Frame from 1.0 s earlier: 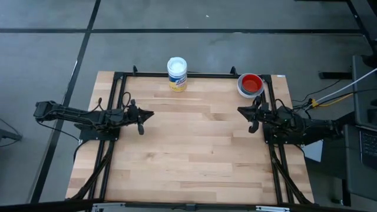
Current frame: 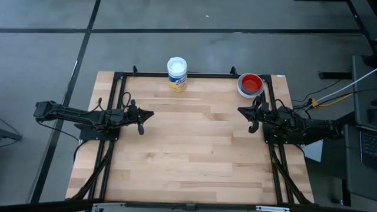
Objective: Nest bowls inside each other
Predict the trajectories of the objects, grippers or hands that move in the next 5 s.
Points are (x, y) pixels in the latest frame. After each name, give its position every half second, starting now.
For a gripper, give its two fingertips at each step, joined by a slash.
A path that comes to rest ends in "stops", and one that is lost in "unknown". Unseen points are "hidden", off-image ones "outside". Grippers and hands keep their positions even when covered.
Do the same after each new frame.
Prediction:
robot's left gripper: (154, 113)/(154, 114) (149, 109)/(150, 110) (147, 106)/(147, 107) (147, 106)/(147, 107) (147, 106)/(147, 107) (146, 101)/(146, 102) (146, 102)/(146, 102) (149, 110)/(149, 111) (150, 120)/(150, 121) stops

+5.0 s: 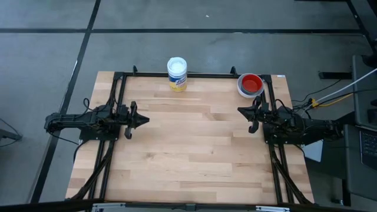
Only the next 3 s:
robot's right gripper: (238, 109)/(238, 109) (238, 109)/(238, 109) (238, 109)/(238, 109) (237, 124)/(237, 123) stops

